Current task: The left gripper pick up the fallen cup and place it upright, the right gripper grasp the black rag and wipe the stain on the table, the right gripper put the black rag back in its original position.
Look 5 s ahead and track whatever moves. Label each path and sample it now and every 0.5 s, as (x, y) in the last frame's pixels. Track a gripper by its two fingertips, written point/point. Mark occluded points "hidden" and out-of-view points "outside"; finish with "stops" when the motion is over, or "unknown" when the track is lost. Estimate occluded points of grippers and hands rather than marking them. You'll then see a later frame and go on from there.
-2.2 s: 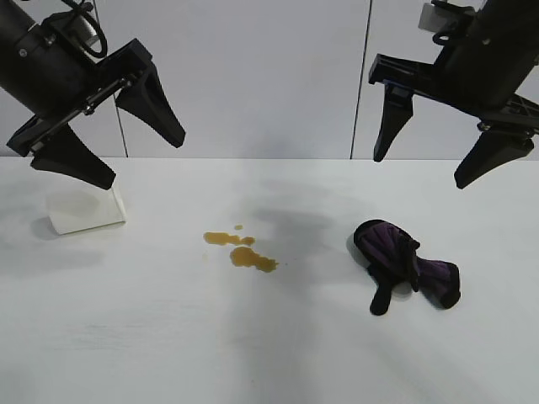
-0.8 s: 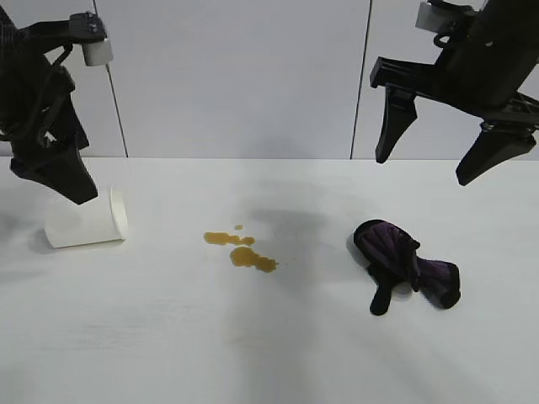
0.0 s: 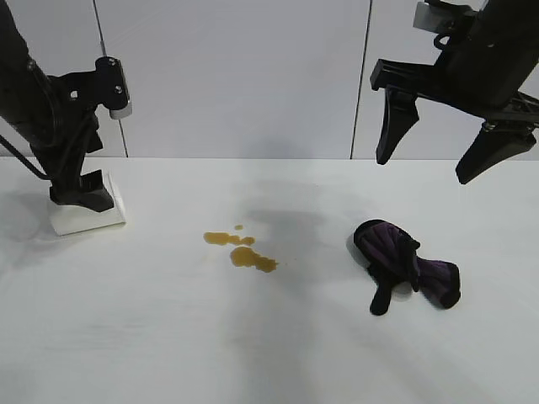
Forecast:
white paper cup: (88, 207) (88, 207) (87, 207) (85, 207) (100, 171) (127, 132) (145, 186) (174, 227) (185, 242) (178, 249) (160, 252)
robot's left gripper: (107, 171)/(112, 209) (90, 190)/(98, 225) (107, 200)/(118, 231) (118, 213)/(126, 235) (132, 188)/(137, 202) (179, 121)/(180, 131) (183, 172)/(185, 189) (214, 208)/(215, 225) (223, 234)/(224, 250) (221, 232)/(226, 259) (208, 169)/(223, 178)

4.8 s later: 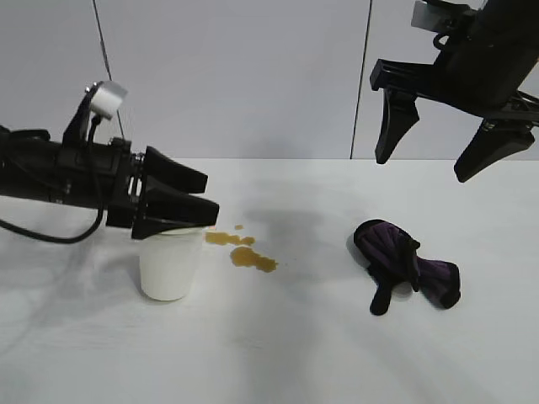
white paper cup: (172, 252) (154, 252) (155, 252) (156, 252) (156, 252) (156, 252) (156, 252) (154, 253) (151, 254) stops
black rag: (403, 263) (403, 263) (403, 263) (403, 263) (399, 262) (392, 259) (385, 255) (283, 217) (230, 243) (253, 243) (268, 255)
robot's left gripper: (221, 191)/(228, 211) (153, 131)/(186, 117) (104, 129)/(154, 122) (99, 132)/(151, 126) (99, 132)/(151, 126) (99, 132)/(151, 126) (99, 132)/(151, 126) (99, 132)/(151, 126) (99, 132)/(151, 126) (99, 132)/(151, 126) (94, 132)/(146, 128)
robot's right gripper: (397, 170)/(447, 181) (397, 170)/(447, 181) (397, 172)/(449, 183) (400, 176)/(451, 186) (426, 200)/(478, 202) (384, 265)/(426, 267) (377, 264)/(384, 265) (244, 203)/(250, 204) (214, 243)/(221, 243) (245, 247)/(251, 246) (256, 259)/(263, 258)

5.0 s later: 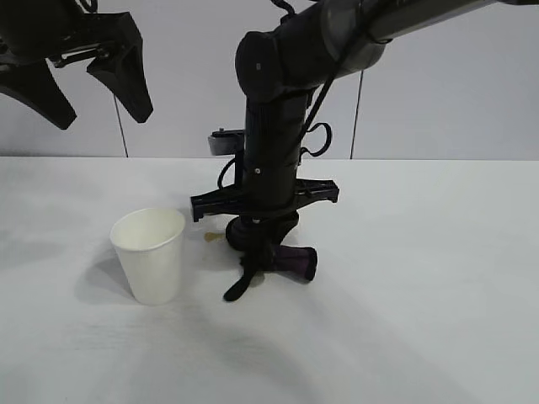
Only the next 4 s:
white paper cup: (150, 254) (145, 253) (135, 249) (129, 247) stops
black rag: (266, 253) (263, 256) (235, 243) (249, 226) (291, 236) (324, 266) stops
robot's right gripper: (255, 258)/(262, 257) (250, 279)/(257, 277) (201, 263)/(208, 262) (243, 234)/(249, 234) (282, 240)/(288, 239) (301, 253)/(331, 252) (330, 175)/(375, 181) (382, 172)/(433, 184) (378, 164)/(430, 180)

